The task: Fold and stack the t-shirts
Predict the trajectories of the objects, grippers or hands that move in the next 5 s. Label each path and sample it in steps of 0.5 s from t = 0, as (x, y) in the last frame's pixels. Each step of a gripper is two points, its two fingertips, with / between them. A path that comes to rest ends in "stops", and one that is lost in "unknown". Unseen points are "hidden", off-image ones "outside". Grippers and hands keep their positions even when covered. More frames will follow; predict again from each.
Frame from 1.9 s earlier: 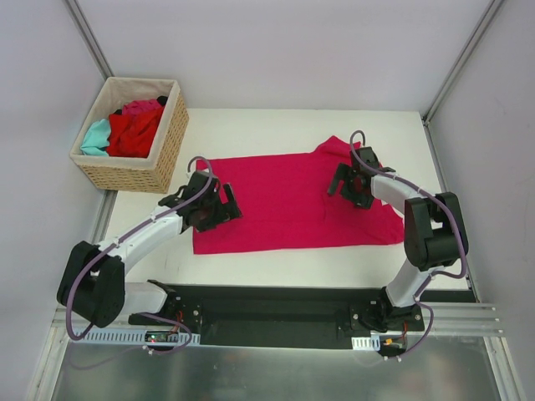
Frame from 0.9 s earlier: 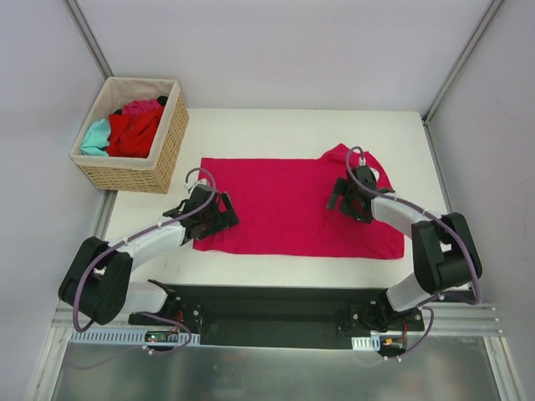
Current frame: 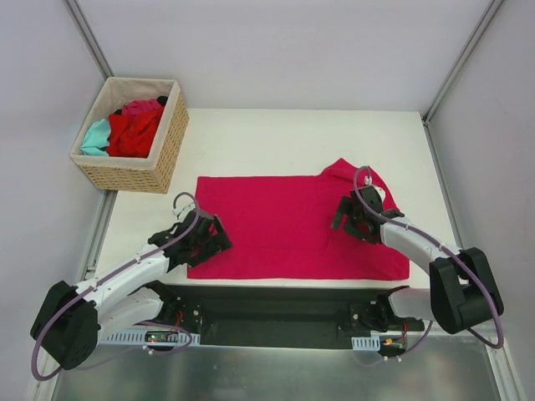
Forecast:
robot's left gripper: (204, 258)/(229, 245) (195, 263)/(222, 251) (207, 194)/(237, 185) (189, 188)/(217, 176) (192, 193)/(220, 181) (192, 194)/(220, 182) (191, 195)/(219, 182) (191, 195)/(219, 182) (184, 198)/(210, 186) (181, 192)/(205, 183) (187, 189)/(196, 185)
robot's right gripper: (335, 226)/(360, 236) (339, 230)/(365, 240) (337, 162)/(362, 173) (363, 154)/(381, 164) (371, 176)/(379, 181) (371, 185)/(379, 190) (371, 188)/(377, 192) (372, 192)/(372, 192) (372, 189)/(372, 189) (369, 183)/(369, 183) (368, 184)/(368, 184)

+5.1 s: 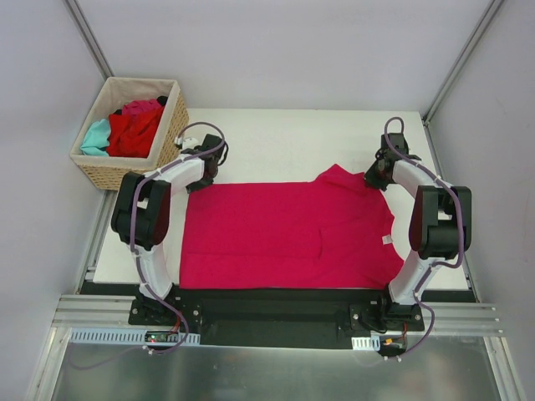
crimson t-shirt: (295, 233) (295, 233) (295, 233) (295, 233) (294, 232) (294, 229) (294, 226) (293, 231) (293, 236) (293, 243) (292, 245)
robot's left gripper: (187, 189)/(195, 186) (185, 184)/(196, 180) (185, 186)/(198, 179) (189, 187)/(197, 182) (193, 184)/(194, 184) (198, 174)/(199, 174) (200, 174)/(201, 174) (196, 174)/(196, 174) (194, 201)/(195, 201) (191, 211)/(192, 210) (188, 219)/(188, 219)
robot's right gripper: (368, 184)/(368, 184) (367, 184)/(367, 184) (367, 185)/(367, 185) (367, 185)/(367, 185) (367, 185)/(367, 185) (376, 172)/(376, 172) (376, 154)/(376, 154) (377, 151)/(377, 151) (391, 186)/(391, 186) (396, 222)/(396, 222) (396, 236)/(396, 236)

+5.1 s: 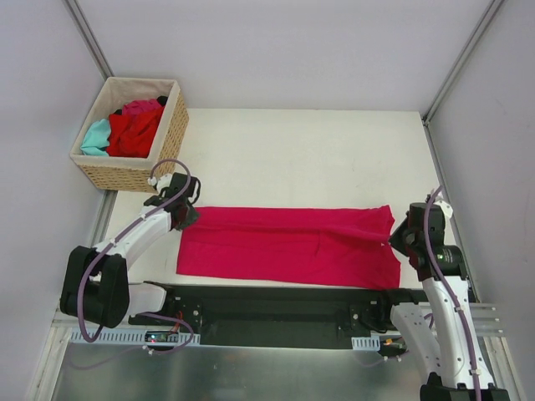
crimson t-shirt: (292, 246) (292, 246) (292, 246) (292, 246) (292, 246) (292, 246) (292, 246) (292, 246) (292, 244) (292, 233) (290, 212)
robot's left gripper: (188, 221)/(188, 221) (187, 223)/(188, 222) (176, 229)/(200, 213) (192, 214)/(216, 199) (199, 213)/(223, 199) (200, 212)/(223, 198) (199, 211)/(222, 196) (199, 205)/(222, 191) (201, 209)/(224, 194) (202, 198)/(224, 184) (203, 182)/(224, 166)
robot's right gripper: (396, 238)/(396, 238) (394, 244)/(394, 244) (379, 238)/(406, 256) (359, 209)/(383, 224) (352, 194)/(374, 209) (355, 202)/(377, 217) (365, 211)/(388, 227) (353, 193)/(377, 207) (348, 202)/(371, 216) (347, 193)/(370, 207) (344, 171)/(365, 184)

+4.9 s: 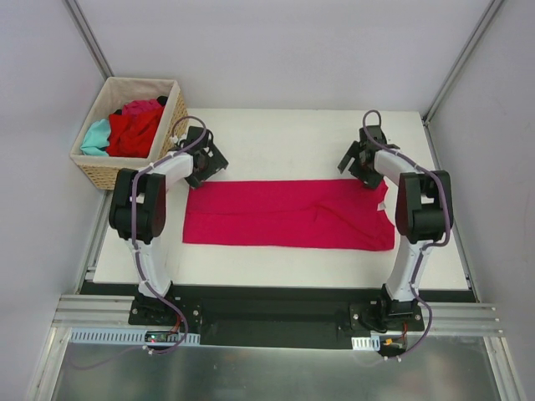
crimson t-shirt: (290, 213) (291, 207) (292, 202) (294, 201) (296, 200) (296, 200) (295, 200) (293, 200) (292, 201) stops
robot's left gripper: (203, 183)/(223, 168) (218, 166)/(239, 153) (246, 159)/(268, 150) (294, 168)/(304, 156) (303, 163)/(311, 152) (302, 169)/(310, 158) (301, 172)/(309, 161) (301, 173)/(309, 161) (301, 173)/(309, 162) (299, 175)/(308, 164) (293, 180)/(303, 168)
robot's right gripper: (344, 172)/(366, 185) (345, 163)/(368, 175) (352, 179)/(352, 179) (362, 177)/(362, 177) (365, 191)/(365, 191) (367, 196)/(367, 196) (356, 193)/(356, 193) (344, 195)/(344, 195) (333, 188)/(354, 192) (335, 182)/(345, 184) (331, 187)/(340, 189)

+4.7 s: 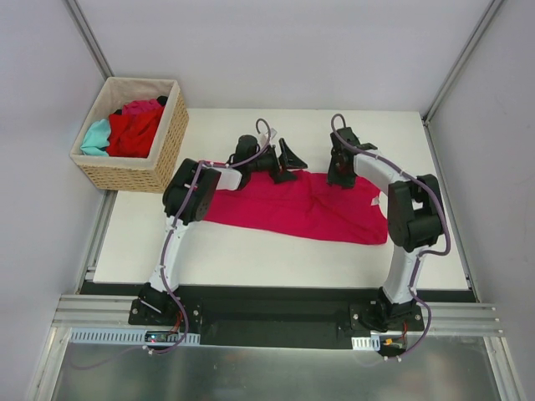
robot's left gripper: (298, 176)/(307, 165) (291, 180)/(302, 168) (293, 167)/(304, 157) (292, 162)/(304, 152) (291, 162)/(302, 153) (287, 168)/(299, 157) (286, 168)/(299, 158) (285, 165)/(299, 157) (286, 167)/(301, 159) (290, 170)/(305, 163) (290, 170)/(305, 163)
robot's right gripper: (333, 185)/(342, 187) (331, 187)/(337, 188) (330, 187)/(337, 189) (333, 191)/(335, 192) (333, 193)/(333, 193) (325, 209)/(325, 209) (315, 208)/(343, 209) (335, 193)/(363, 197) (349, 195)/(349, 195) (347, 200)/(347, 200) (344, 211)/(344, 211)

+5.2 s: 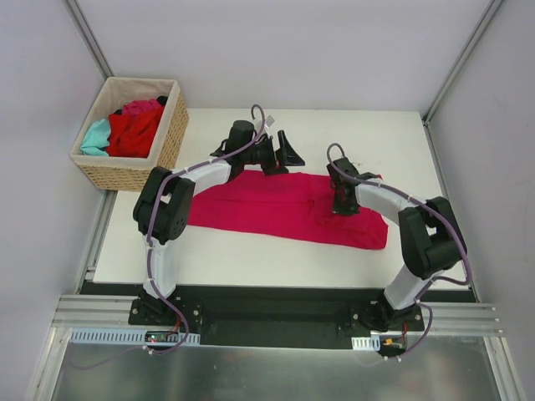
crimson t-shirt: (287, 206) (287, 206) (287, 206) (287, 206) (287, 206) (287, 206) (287, 206) (287, 206) (289, 196) (287, 191) (285, 187)
robot's left gripper: (290, 170)/(305, 162) (289, 173)/(304, 165) (288, 173)/(304, 165) (240, 181)/(265, 174) (212, 189)/(238, 183) (216, 193)/(242, 187) (215, 193)/(240, 187) (213, 191)/(238, 186) (207, 189)/(232, 182) (202, 188)/(227, 180) (199, 209)/(223, 200)
robot's right gripper: (343, 214)/(343, 214) (338, 225)/(338, 225) (340, 221)/(340, 221) (364, 200)/(365, 200) (345, 171)/(366, 186) (348, 176)/(360, 195) (347, 163)/(357, 182) (345, 165)/(355, 184) (335, 145)/(347, 163) (310, 121)/(323, 136) (328, 112)/(345, 126)

